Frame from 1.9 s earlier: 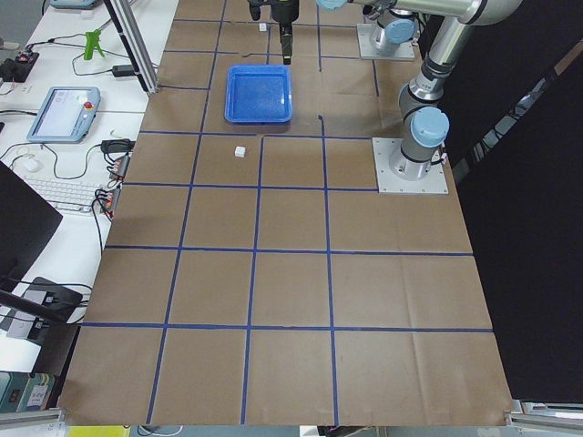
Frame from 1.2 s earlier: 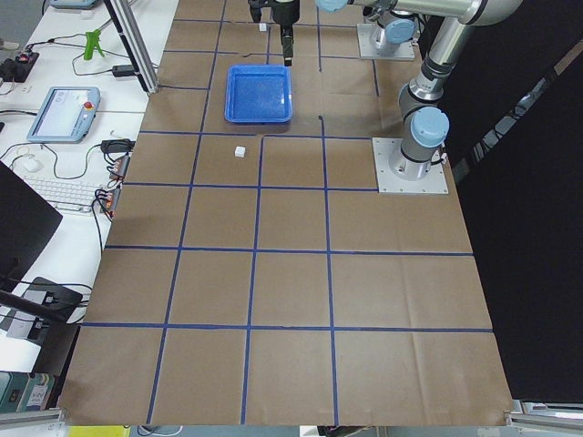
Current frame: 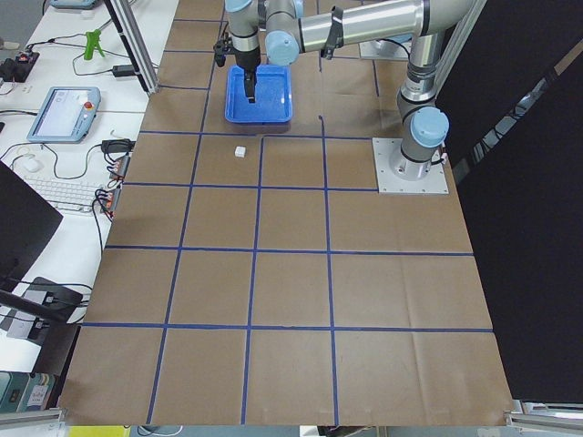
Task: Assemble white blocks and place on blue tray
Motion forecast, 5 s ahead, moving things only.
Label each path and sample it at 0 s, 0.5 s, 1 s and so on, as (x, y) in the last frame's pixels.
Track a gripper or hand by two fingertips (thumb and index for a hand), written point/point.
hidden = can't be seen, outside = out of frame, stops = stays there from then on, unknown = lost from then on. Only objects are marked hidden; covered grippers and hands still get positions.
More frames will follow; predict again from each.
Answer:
white block: (240, 152) (240, 152) (240, 152) (240, 152) (240, 149) (242, 137) (243, 125) (249, 111) (257, 97) (261, 97) (263, 97)
human hand: outside outside outside outside outside outside (11, 25)/(16, 22) (9, 28)/(14, 24) (9, 33)/(12, 30) (20, 37)/(19, 40) (24, 41)/(23, 46)
robot's left gripper: (252, 102)/(254, 84) (234, 129)/(238, 112) (230, 143)/(236, 126) (239, 153)/(244, 137) (240, 155)/(245, 140) (240, 152)/(242, 145) (239, 141)/(242, 135) (248, 110)/(254, 105) (254, 99)/(262, 98) (260, 99)/(268, 98) (259, 99)/(267, 99)
robot's right gripper: outside outside outside outside outside outside outside outside (283, 10)/(265, 10) (278, 15)/(260, 15) (275, 21)/(258, 21)

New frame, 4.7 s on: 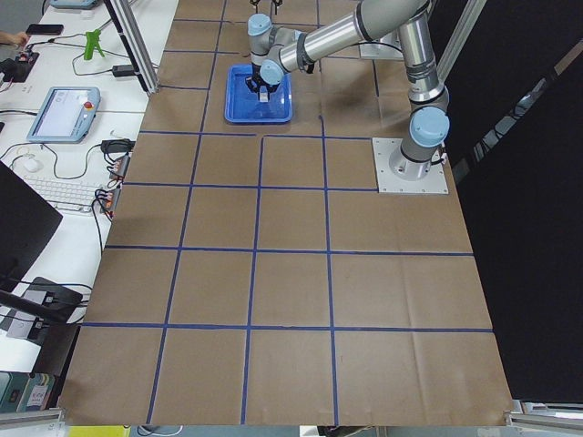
white block: hidden hidden hidden hidden hidden hidden hidden (256, 41) (261, 68) (262, 80) (262, 88)
human hand: (25, 39)/(23, 46) (23, 42)/(24, 46) (22, 45)/(25, 47) (20, 48)/(25, 48) (19, 50)/(25, 50) stops
robot's left gripper: (260, 99)/(268, 99) (256, 98)/(270, 98) (250, 87)/(271, 88) (256, 70)/(278, 69) (263, 63)/(286, 58) (263, 67)/(280, 55) (273, 65)/(281, 49) (277, 63)/(283, 46) stops
robot's right gripper: (276, 17)/(258, 17) (275, 24)/(258, 24) (273, 26)/(256, 26) (272, 28)/(258, 28) (267, 28)/(260, 28) (262, 21)/(255, 21) (258, 22)/(251, 21) (260, 43)/(252, 43) (265, 71)/(257, 70) (265, 85)/(258, 84) (267, 90)/(259, 89)

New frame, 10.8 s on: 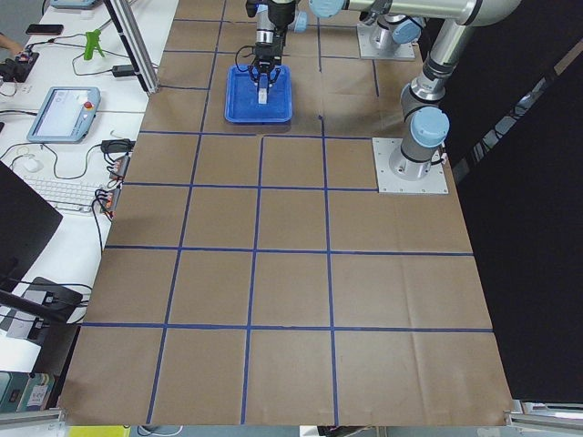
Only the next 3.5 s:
robot's right gripper: (267, 94)/(259, 93) (269, 94)/(257, 93) (269, 93)/(256, 91) (272, 80)/(251, 78) (276, 55)/(257, 52) (273, 27)/(257, 20) (271, 0)/outside outside

